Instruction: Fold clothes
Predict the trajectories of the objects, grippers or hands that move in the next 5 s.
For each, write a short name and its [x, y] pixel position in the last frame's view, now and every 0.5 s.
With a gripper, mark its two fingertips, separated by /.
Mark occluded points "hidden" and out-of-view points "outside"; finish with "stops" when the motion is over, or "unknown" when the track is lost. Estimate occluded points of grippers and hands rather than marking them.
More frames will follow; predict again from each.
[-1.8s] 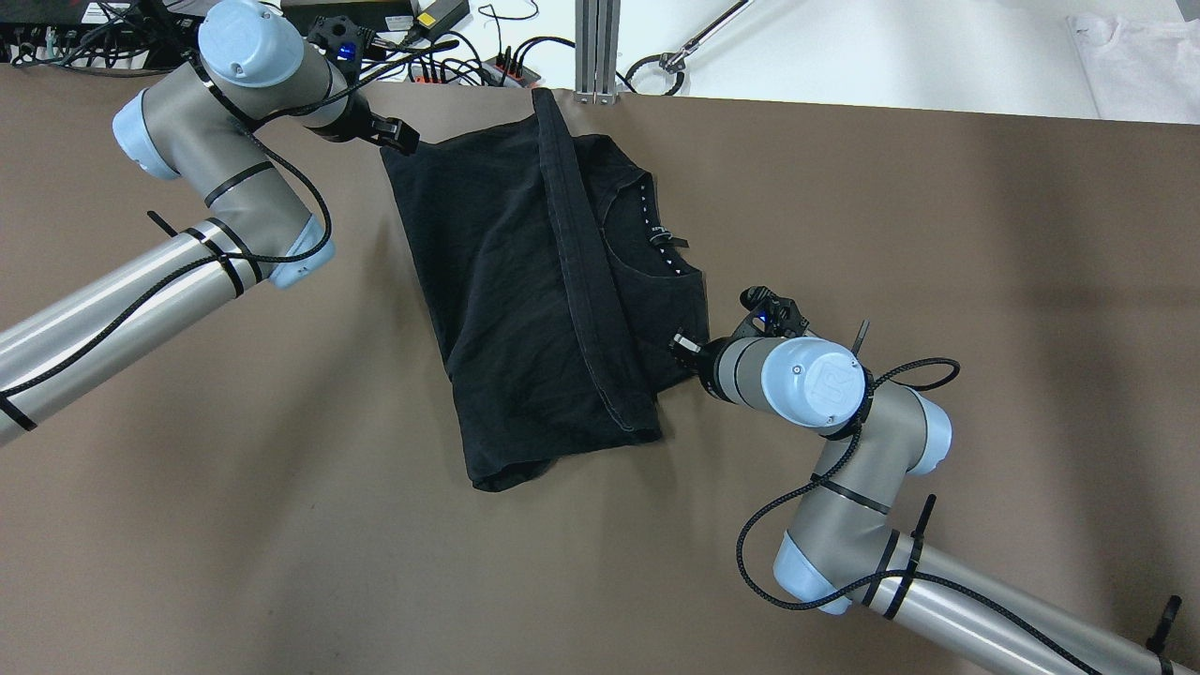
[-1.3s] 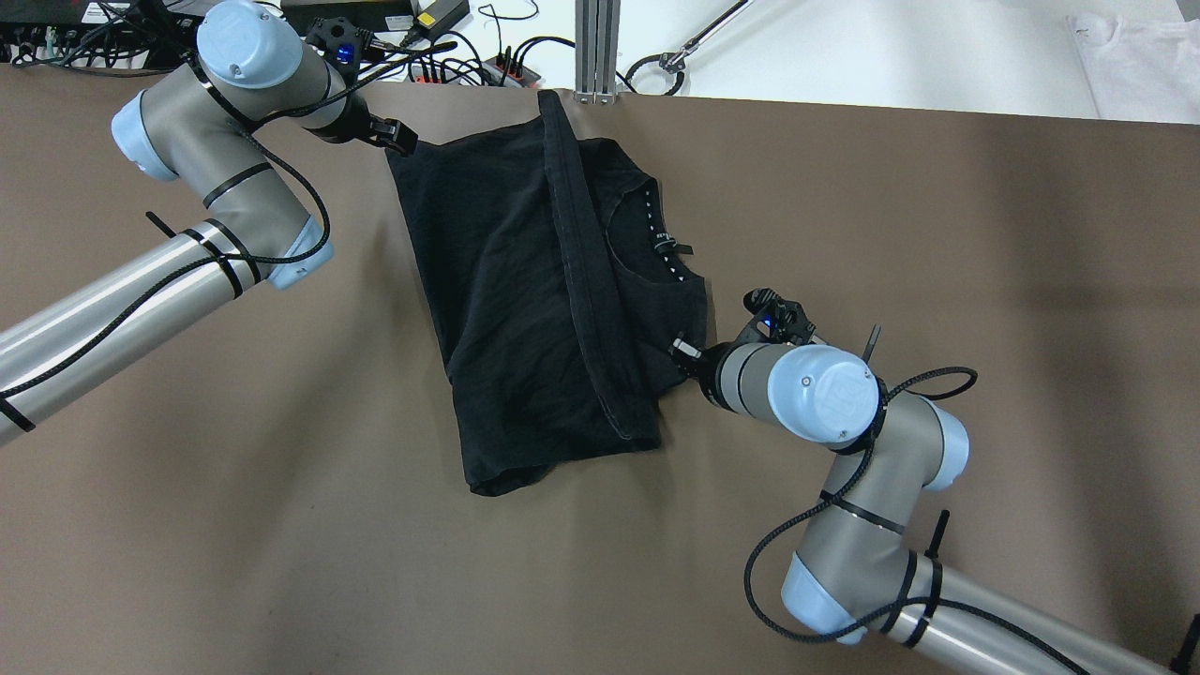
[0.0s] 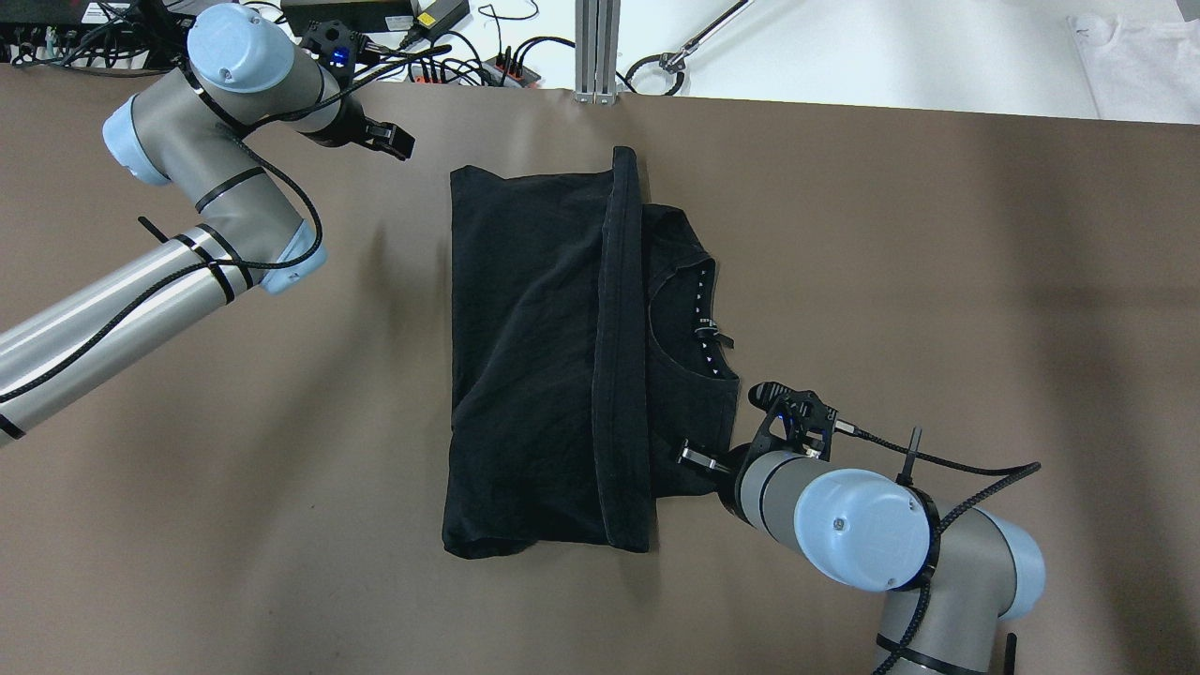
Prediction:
robot's left gripper: [346, 138]/[404, 154] [346, 139]/[403, 154] [340, 147]/[398, 162] [340, 148]/[397, 164] [341, 150]/[398, 166] [346, 155]/[403, 171] stops
robot's right gripper: [684, 450]/[728, 470] [628, 428]/[697, 448] [596, 404]/[662, 416] [584, 379]/[646, 386] [596, 373]/[657, 372] [618, 350]/[678, 340] [704, 356]/[765, 340] [706, 367]/[770, 351] [620, 422]/[687, 407] [593, 492]/[652, 475] [616, 482]/[643, 474]

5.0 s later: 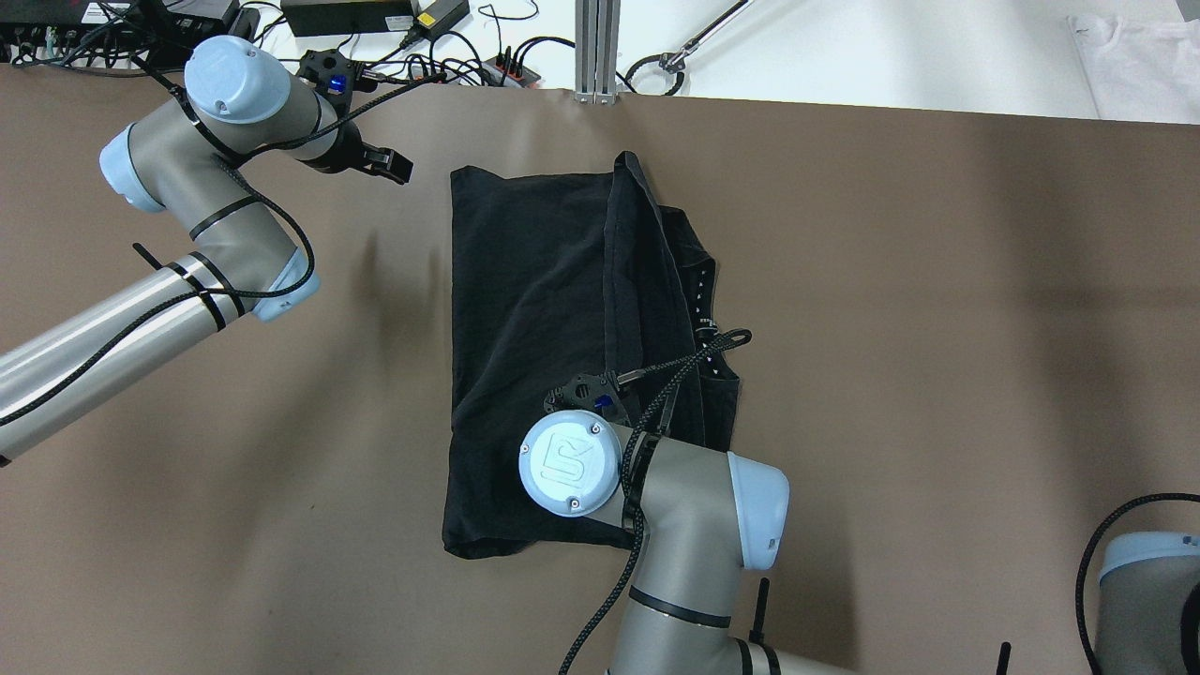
black shirt: [578, 358] [578, 359] [596, 380] [606, 393] stops
robot's right gripper: [616, 482]/[643, 474] [640, 460]/[641, 460] [730, 497]/[730, 497] [716, 513]/[742, 508] [678, 402]/[747, 390] [666, 296]/[728, 285] [664, 258]/[723, 247] [698, 228]/[756, 216] [712, 215]/[770, 201] [616, 306]/[678, 296] [637, 409]/[699, 394]

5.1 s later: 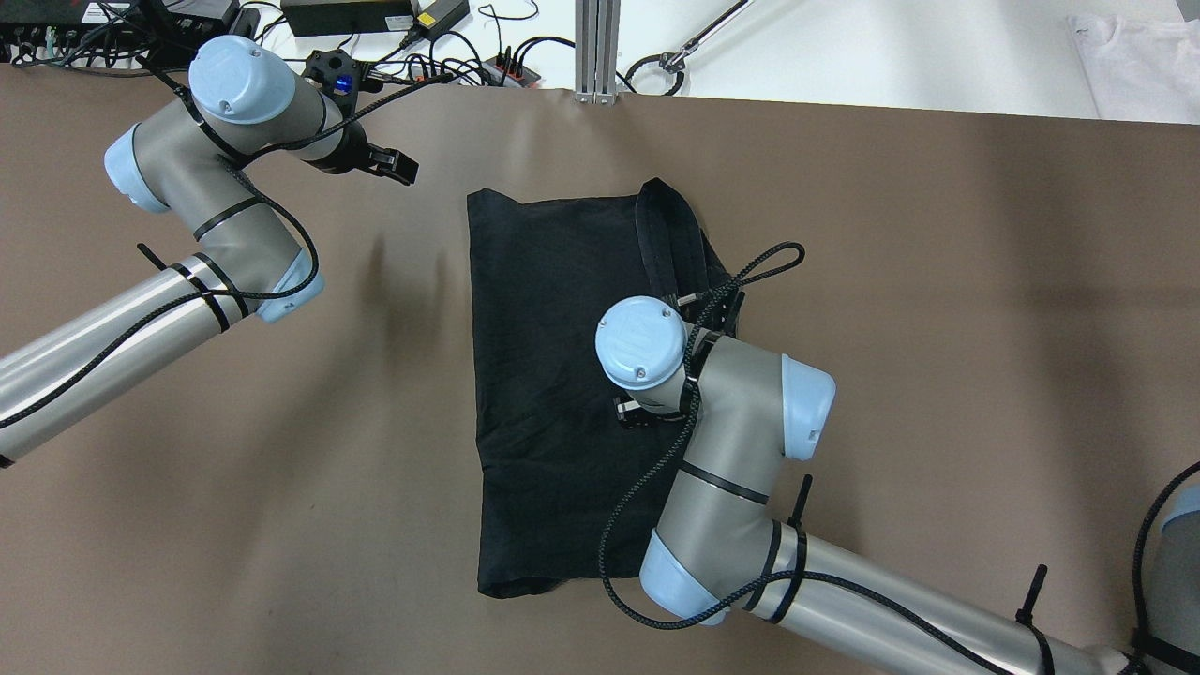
black shirt: [607, 394] [607, 394] [607, 394] [607, 394] [607, 394] [612, 397] [628, 406] [637, 411] stops
robot's right gripper: [656, 419]/[718, 401] [685, 429]/[739, 407] [688, 434]/[730, 417] [682, 438]/[716, 424] [698, 429]/[700, 429] [713, 431]/[714, 430] [763, 449]/[764, 449] [740, 427]/[790, 408] [698, 387]/[758, 365] [702, 377]/[760, 353] [720, 355]/[778, 330]

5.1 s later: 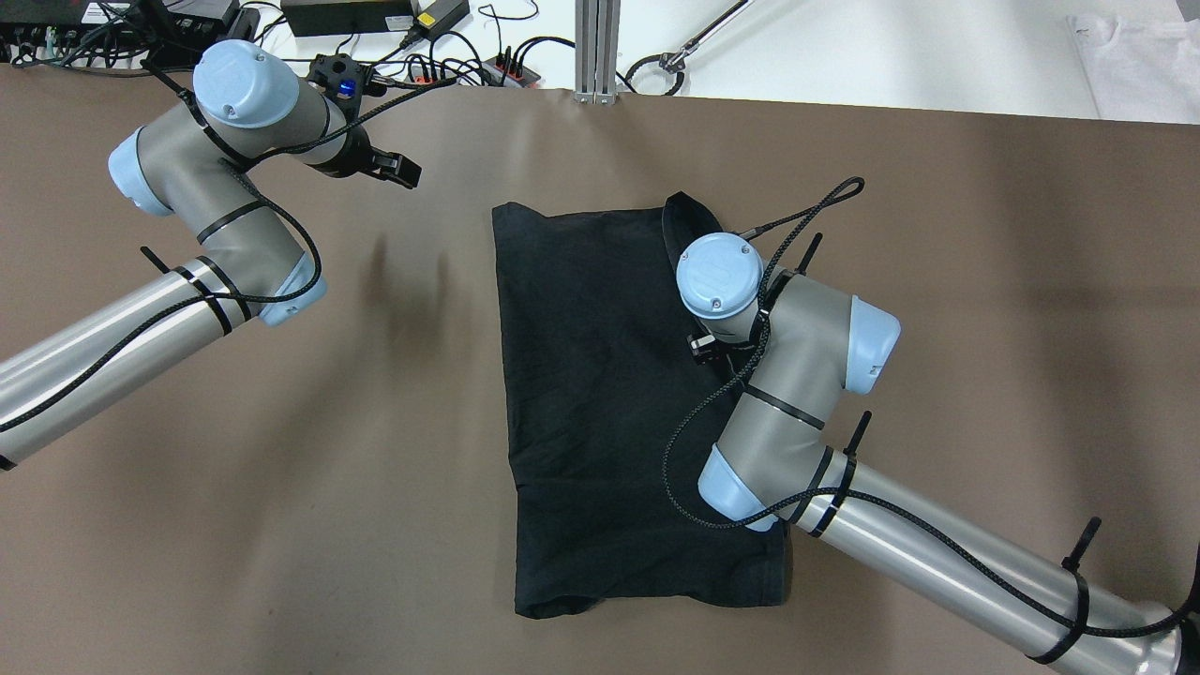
robot's left gripper: [354, 167]/[411, 182] [354, 168]/[411, 183] [354, 168]/[411, 183] [354, 168]/[411, 183] [353, 168]/[410, 183] [352, 169]/[409, 184] [351, 169]/[408, 184] [354, 170]/[411, 184] [370, 245]/[427, 252] [439, 377]/[498, 369] [480, 426]/[534, 417]
robot's right gripper: [723, 352]/[781, 328] [760, 325]/[819, 300] [745, 302]/[806, 279] [695, 301]/[756, 282] [692, 307]/[751, 288] [683, 303]/[741, 285] [716, 275]/[774, 258] [768, 230]/[827, 210] [719, 222]/[782, 212] [670, 208]/[733, 214] [656, 216]/[719, 224]

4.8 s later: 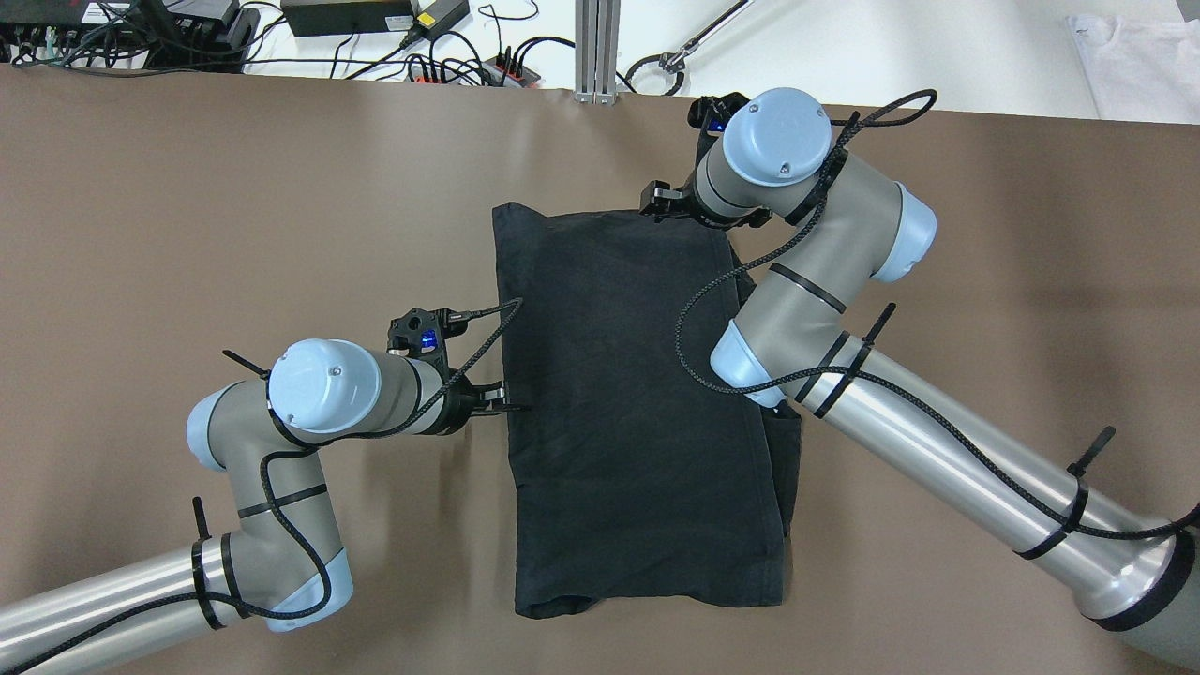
black shirt: [643, 411] [643, 411] [643, 411] [637, 411] [608, 415] [593, 417] stops
robot's left gripper: [468, 413]/[528, 403] [494, 438]/[534, 432] [511, 440]/[530, 437] [514, 433]/[515, 433] [473, 427]/[474, 427] [455, 424]/[457, 424] [417, 396]/[464, 390] [382, 434]/[441, 416] [393, 522]/[444, 495] [410, 587]/[460, 554] [418, 606]/[465, 575]
robot's right gripper: [659, 213]/[722, 221] [657, 217]/[719, 225] [658, 219]/[720, 227] [656, 223]/[719, 230] [657, 230]/[720, 237] [658, 239]/[720, 246] [651, 249]/[713, 256] [634, 262]/[695, 273] stops

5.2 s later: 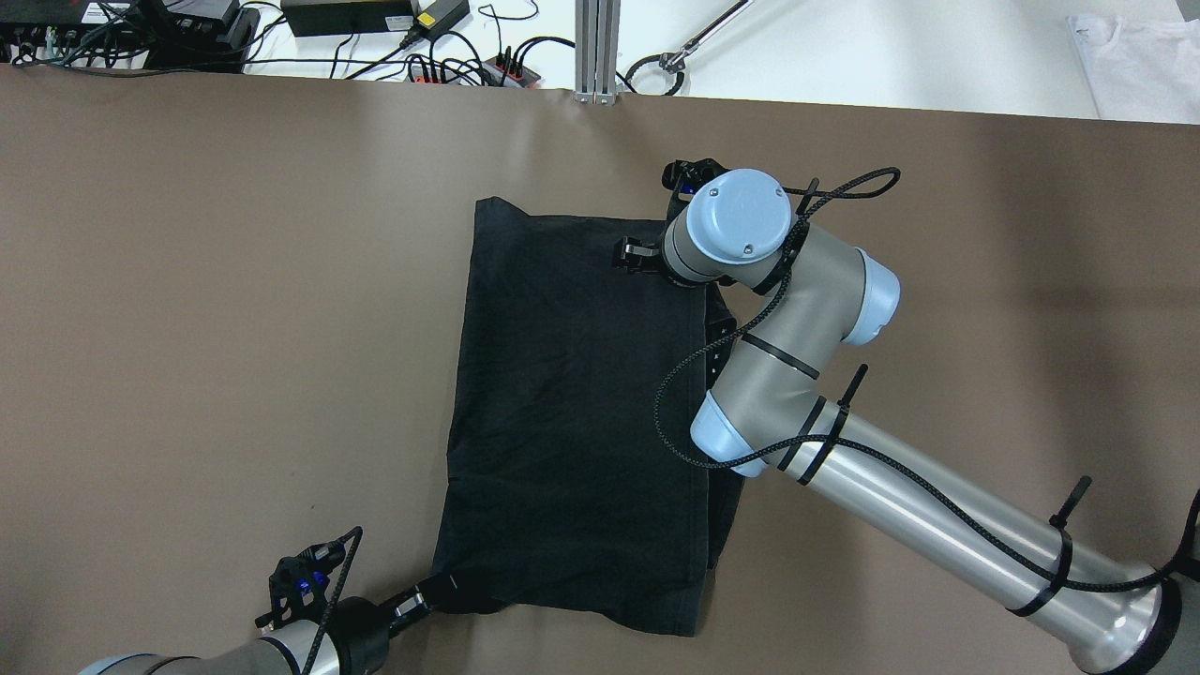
robot's left gripper: [429, 599]/[465, 577] [447, 591]/[460, 582] [454, 587]/[456, 586] [453, 586]/[455, 585] [455, 584]/[457, 583] [460, 584]/[462, 583] [459, 584]/[461, 583] [459, 584]/[461, 583] [459, 584]/[461, 583] [466, 580]/[468, 579] [474, 575]/[476, 573]
robot's right gripper: [632, 265]/[694, 276] [636, 267]/[698, 278] [639, 277]/[700, 289] [639, 356]/[698, 380] [648, 462]/[700, 501] [684, 515]/[736, 555] [678, 542]/[723, 578] [684, 546]/[720, 577] [685, 547]/[709, 569] [693, 551]/[696, 553] [694, 553]/[697, 555]

